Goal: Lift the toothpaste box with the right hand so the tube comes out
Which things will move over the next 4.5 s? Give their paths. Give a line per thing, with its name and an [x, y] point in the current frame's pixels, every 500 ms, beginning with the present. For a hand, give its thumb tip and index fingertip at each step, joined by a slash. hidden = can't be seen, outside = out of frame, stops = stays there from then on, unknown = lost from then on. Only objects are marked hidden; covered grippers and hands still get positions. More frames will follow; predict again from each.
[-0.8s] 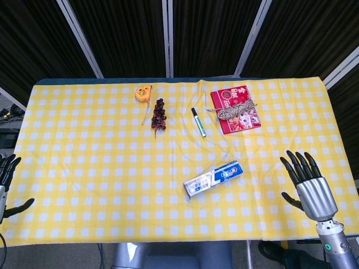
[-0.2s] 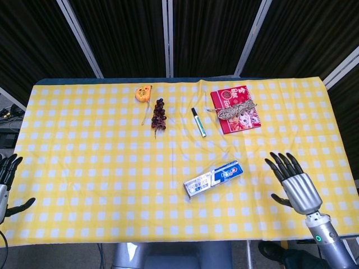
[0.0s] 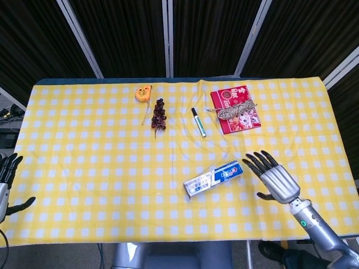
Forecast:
blue and white toothpaste box: [213, 179] [213, 179] [214, 179] [217, 173] [234, 147] [248, 123] [255, 122] [233, 157] [230, 166] [227, 173]
toothpaste tube: hidden hidden hidden hidden hidden [210, 144] [174, 139] stops
left robot hand: [35, 198]/[23, 156] [38, 197]/[27, 156] [38, 197]/[27, 156] [38, 197]/[27, 156] [37, 198]/[26, 156] [38, 198]/[26, 157] [39, 198]/[29, 156] [42, 198]/[32, 156] [40, 198]/[29, 157] [38, 199]/[27, 157]
right robot hand: [257, 193]/[242, 160] [229, 192]/[206, 167] [223, 188]/[207, 169] [224, 179]/[211, 164] [240, 152]/[234, 136] [256, 132]/[248, 117] [262, 131]/[261, 112] [234, 166]/[224, 149] [258, 177]/[248, 150] [277, 186]/[267, 151]

